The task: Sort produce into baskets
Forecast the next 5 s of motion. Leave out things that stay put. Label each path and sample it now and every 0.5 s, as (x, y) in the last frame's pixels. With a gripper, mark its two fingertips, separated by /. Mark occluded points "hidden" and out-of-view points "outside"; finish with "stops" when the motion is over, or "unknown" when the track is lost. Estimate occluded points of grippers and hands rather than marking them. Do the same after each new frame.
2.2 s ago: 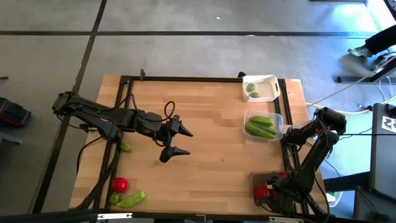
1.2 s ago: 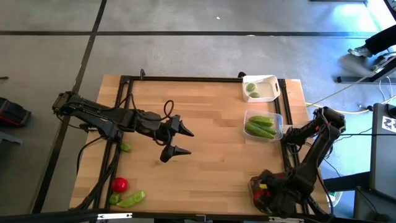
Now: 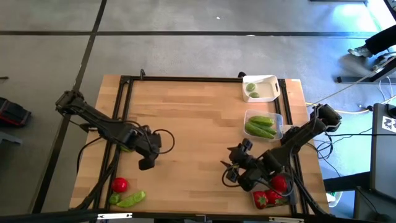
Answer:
green brussels sprout: (126, 147) (126, 147) (126, 147) (126, 147) (125, 147) (125, 146) hidden hidden (178, 154) (196, 152) (197, 153)
robot's left gripper: (152, 143)/(154, 158) (138, 137)/(141, 153) (131, 139)/(134, 153) (126, 139)/(127, 152) (125, 140)/(125, 152) (126, 144)/(125, 149) (141, 142)/(141, 149) (163, 146)/(163, 153) (178, 150)/(177, 157) (196, 149)/(194, 156) (198, 149)/(197, 157)
robot's right gripper: (222, 161)/(227, 150) (221, 159)/(227, 148) (220, 156)/(227, 145) (220, 156)/(227, 145) (221, 156)/(227, 145) (221, 157)/(227, 146) (219, 160)/(225, 149) (211, 157)/(217, 146) (200, 157)/(205, 141) (196, 160)/(199, 145) (193, 157)/(195, 146)

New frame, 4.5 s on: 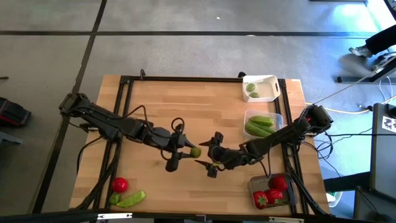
green brussels sprout: (196, 152) (197, 153) (198, 153) (198, 152) (199, 149) (220, 130) hidden hidden hidden hidden hidden
robot's left gripper: (196, 149)/(194, 156) (198, 149)/(197, 157) (198, 150)/(197, 157) (197, 147)/(196, 159) (189, 144)/(188, 157) stops
robot's right gripper: (196, 160)/(199, 145) (193, 157)/(195, 146) (193, 156)/(194, 148) (193, 156)/(194, 148) (194, 154)/(195, 146) (213, 132)/(217, 125) (245, 103)/(251, 98) (252, 88)/(258, 84) (251, 83)/(258, 80) (251, 84)/(257, 83) (250, 88)/(256, 87)

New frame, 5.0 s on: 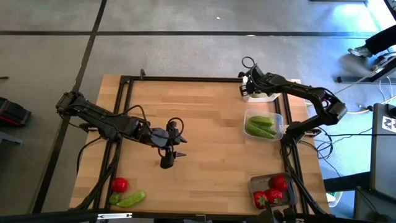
green cucumber: (131, 199) (131, 199) (131, 199) (131, 199) (131, 199) (131, 199) (131, 199) (130, 198) (132, 188) (139, 173) (152, 158)
robot's left gripper: (187, 143)/(186, 155) (187, 143)/(186, 155) (187, 143)/(186, 155) (179, 155)/(177, 166) (154, 171)/(153, 182) (141, 183)/(142, 194) (136, 189)/(138, 201) (135, 191)/(135, 200) (140, 187)/(140, 194) (144, 168)/(144, 176) (155, 146)/(155, 154)
robot's right gripper: (250, 88)/(256, 87) (249, 89)/(256, 88) (245, 90)/(253, 87) (229, 100)/(235, 93) (223, 125)/(227, 116) (219, 133)/(223, 123) (218, 134)/(222, 124) (218, 134)/(222, 124) (218, 134)/(222, 124) (216, 138)/(221, 126) (208, 143)/(212, 128)

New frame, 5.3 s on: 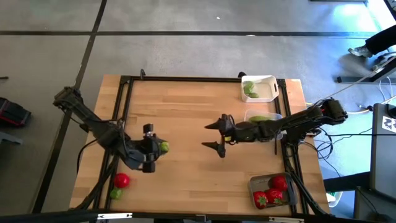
green cucumber: (160, 149) (174, 146) (187, 144) (196, 143) (197, 143) (211, 132) (234, 120) (253, 113) hidden hidden hidden
robot's left gripper: (166, 143)/(167, 151) (185, 139)/(186, 147) (195, 141)/(196, 149) (199, 137)/(200, 146) (200, 137)/(200, 150) (178, 140)/(178, 152) stops
robot's right gripper: (202, 143)/(205, 128) (198, 147)/(199, 133) (195, 153)/(194, 139) (195, 150)/(194, 140) (195, 147)/(194, 143) (207, 136)/(208, 131) (234, 120)/(236, 116) (256, 114)/(259, 111) (262, 115)/(264, 111) (261, 121)/(263, 118) (259, 126)/(265, 118)

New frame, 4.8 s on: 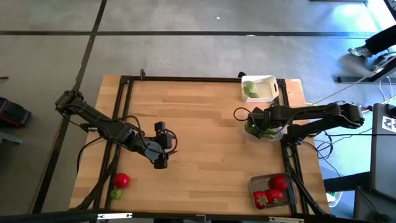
robot's left gripper: (176, 139)/(177, 151) (176, 138)/(177, 151) (171, 148)/(170, 159) (156, 159)/(155, 171) (142, 165)/(141, 177) (130, 175)/(130, 187) (125, 174)/(123, 185) (122, 175)/(121, 186) (121, 171)/(120, 185) (123, 169)/(122, 184) (126, 169)/(125, 183)
robot's right gripper: (259, 124)/(264, 118) (254, 123)/(260, 116) (221, 130)/(224, 121) (211, 138)/(213, 128) (206, 148)/(207, 138) stops

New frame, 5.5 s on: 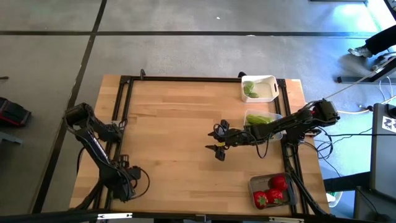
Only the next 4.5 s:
red strawberry: hidden hidden (153, 164) (169, 158) (178, 151) (185, 145) (189, 144) (193, 146) (196, 147) (205, 160)
robot's left gripper: (124, 170)/(124, 181) (136, 167)/(136, 178) (155, 158)/(156, 170) (173, 153)/(172, 165) (181, 145)/(181, 158) (187, 137)/(189, 148) (194, 137)/(195, 148) (197, 136)/(198, 149) (190, 131)/(191, 146) (176, 129)/(178, 144)
robot's right gripper: (206, 146)/(208, 136) (203, 149)/(204, 138) (198, 154)/(198, 142) (195, 153)/(195, 141) (191, 155)/(191, 136) (192, 156)/(191, 136) (191, 153)/(191, 134) (190, 150)/(190, 136) (192, 154)/(192, 141) (211, 173)/(210, 160)

